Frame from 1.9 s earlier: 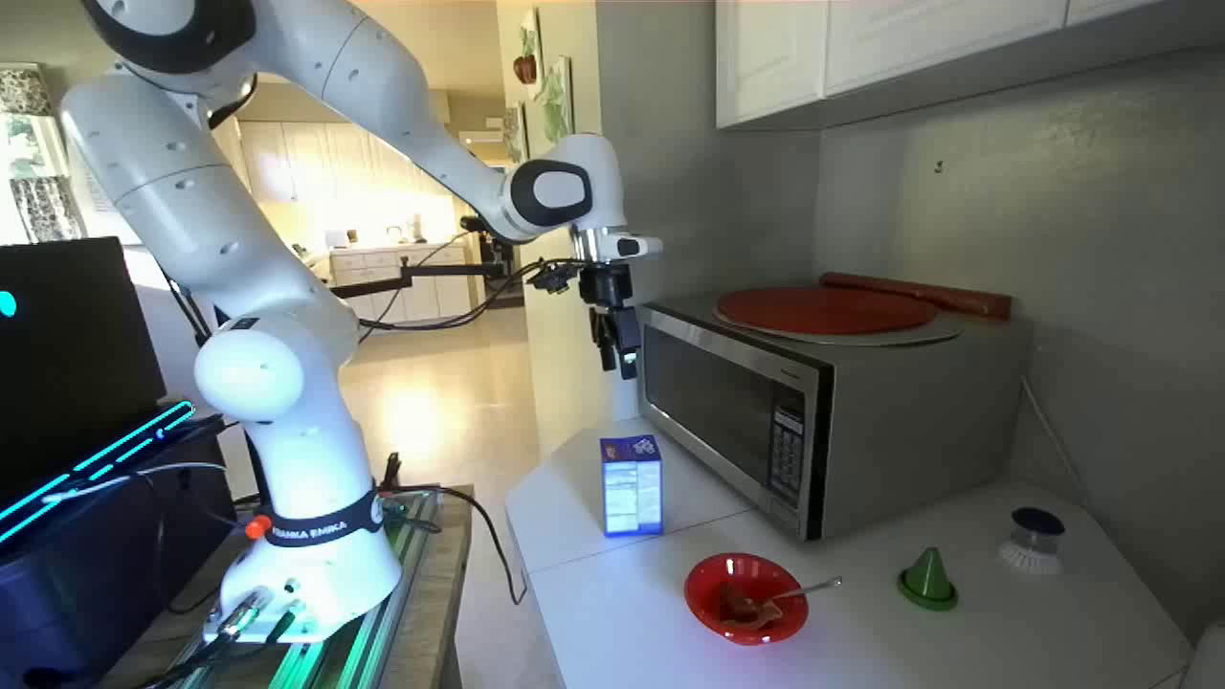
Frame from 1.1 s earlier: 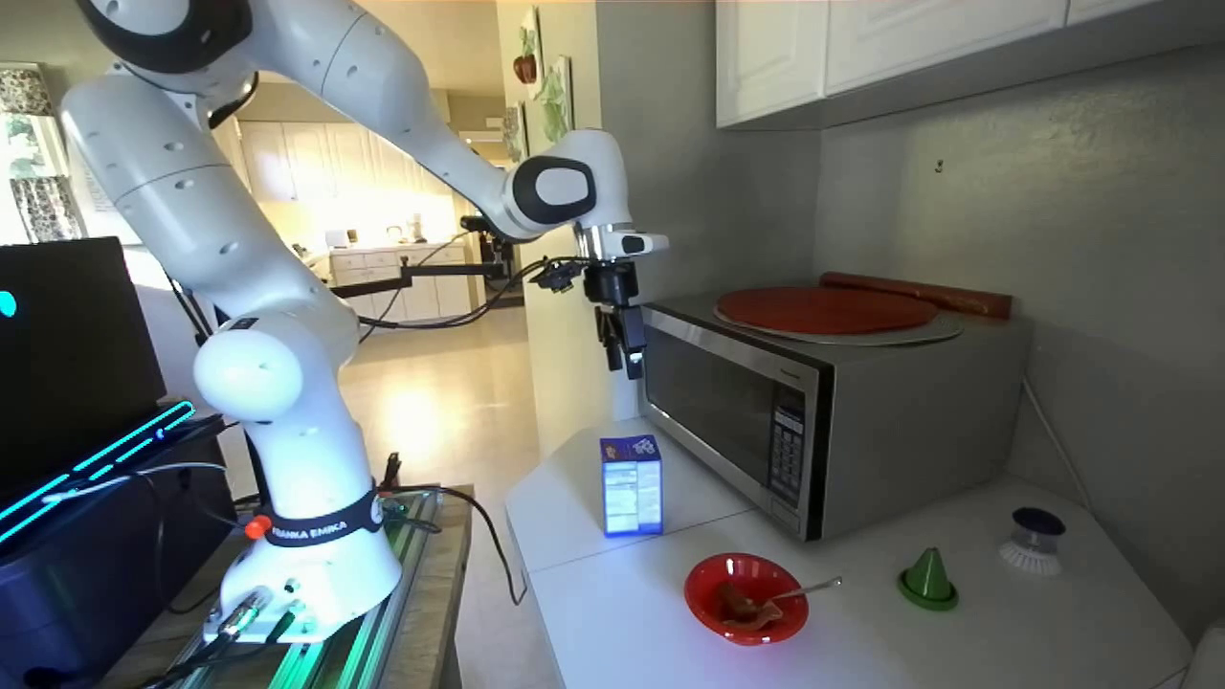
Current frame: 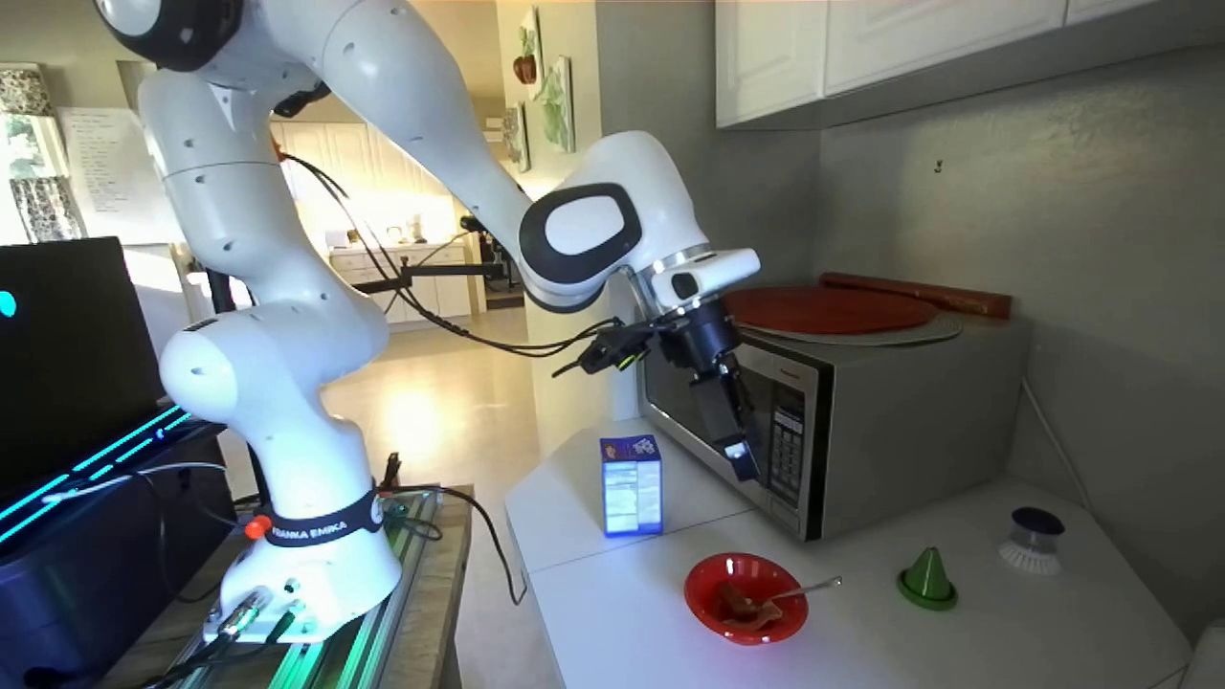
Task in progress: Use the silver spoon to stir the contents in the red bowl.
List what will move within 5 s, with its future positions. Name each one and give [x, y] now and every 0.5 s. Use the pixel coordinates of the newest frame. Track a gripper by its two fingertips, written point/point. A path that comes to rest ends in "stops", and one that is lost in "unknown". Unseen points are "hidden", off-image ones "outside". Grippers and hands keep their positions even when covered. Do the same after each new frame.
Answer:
gripper: [754, 475]/[760, 447] [758, 474]/[763, 446] [809, 494]/[798, 466] [840, 539]/[824, 502] [849, 547]/[834, 506] [836, 565]/[823, 522] [831, 588]/[823, 542] [817, 594]/[814, 547] [820, 599]/[818, 561] [819, 603]/[817, 570] [818, 591]/[817, 582]

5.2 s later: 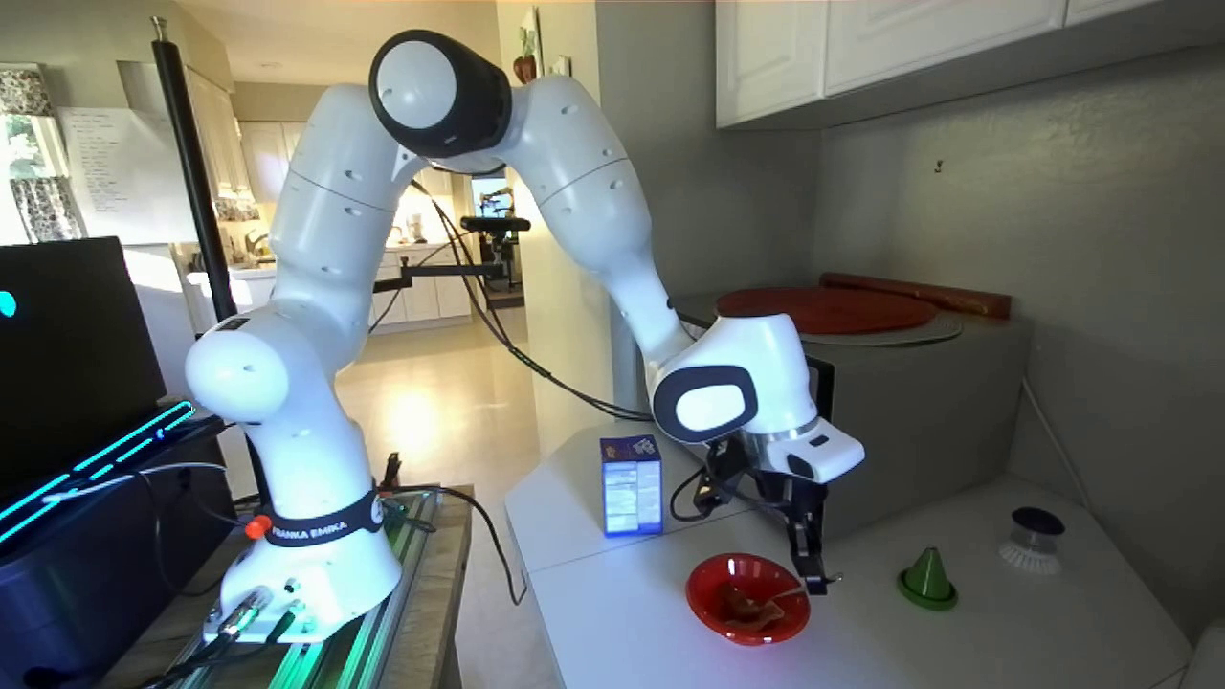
silver spoon: [781, 595] [782, 588] [782, 581] [781, 577] [775, 582] [771, 580] [780, 585] [787, 591] [786, 587] [794, 581] [795, 574]
gripper: [819, 591]/[818, 583] [834, 569]/[832, 561] [841, 538]/[839, 532] [832, 550]/[830, 545] [819, 565]/[817, 560] [815, 547]/[813, 543] [828, 547]/[827, 543] [842, 574]/[841, 569] [823, 562]/[822, 557] [829, 546]/[827, 542] [846, 569]/[845, 564]

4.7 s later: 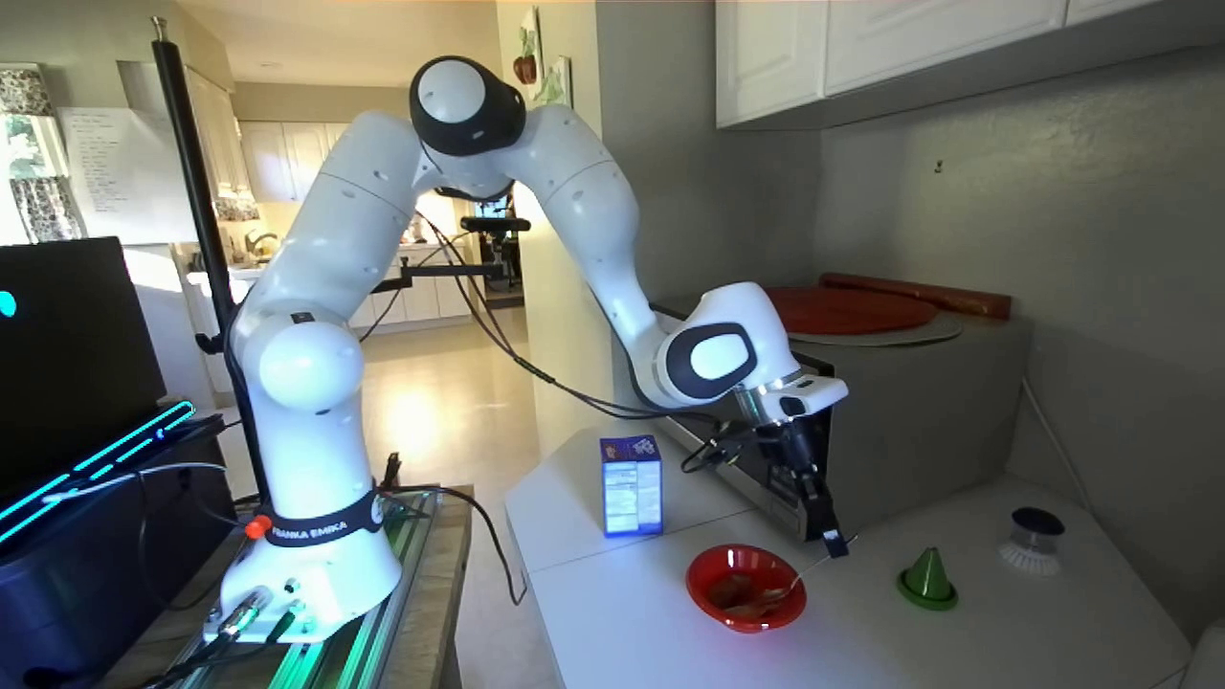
silver spoon: [798, 578] [792, 570] [786, 562] [794, 566] [787, 573] [767, 590] [748, 608] [741, 578] [746, 581] [757, 600] [743, 587]
red bowl: [747, 588] [744, 574] [741, 561] [749, 564] [752, 572] [742, 588] [720, 611] stops
gripper: [841, 551]/[840, 547] [834, 574]/[833, 569] [820, 541]/[818, 537] [831, 541]/[830, 536] [837, 551]/[835, 546] [806, 570]/[805, 565] [796, 592]/[796, 587] [790, 547]/[789, 543] [800, 551]/[799, 546] [803, 577]/[802, 573] [789, 556]/[788, 553]

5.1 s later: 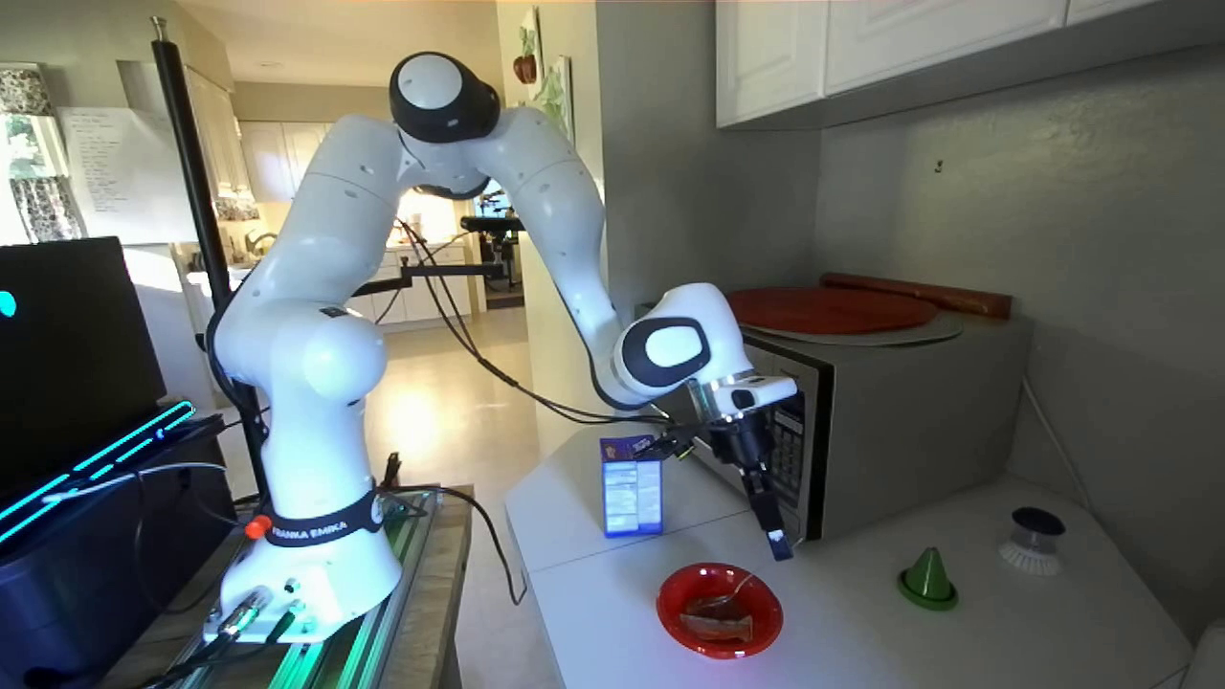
silver spoon: [739, 584] [759, 605] [763, 611] [769, 598] [784, 591] [780, 574] [776, 557] [772, 549] [767, 559] [763, 568] [770, 580]
gripper: [787, 554]/[785, 551] [805, 578]/[804, 574] [799, 601]/[799, 597] [812, 575]/[811, 571] [834, 572]/[834, 566] [854, 552]/[855, 545] [820, 558]/[822, 551] [811, 550]/[814, 541] [812, 563]/[816, 554] [796, 583]/[800, 574] [793, 595]/[798, 586]

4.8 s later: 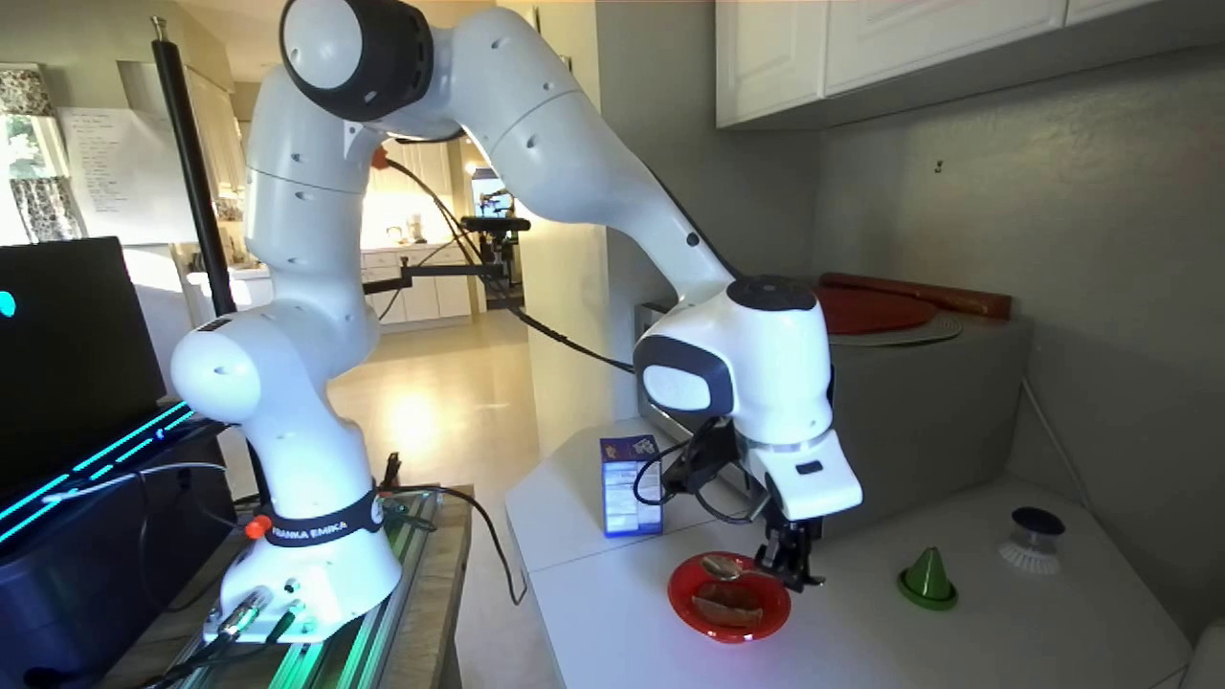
silver spoon: [760, 574] [784, 588] [808, 601] [855, 642] [878, 642] [882, 641] [871, 631] [869, 647] [871, 664] [879, 670] [883, 672]
gripper: [794, 588]/[799, 579] [801, 603]/[805, 594] [860, 607]/[862, 596] [917, 655]/[914, 645] [939, 632]/[933, 624] [941, 636]/[935, 628] [923, 623]/[916, 615] [917, 641]/[910, 632] [926, 669]/[919, 659] [935, 683]/[928, 673] [968, 668]/[941, 633]

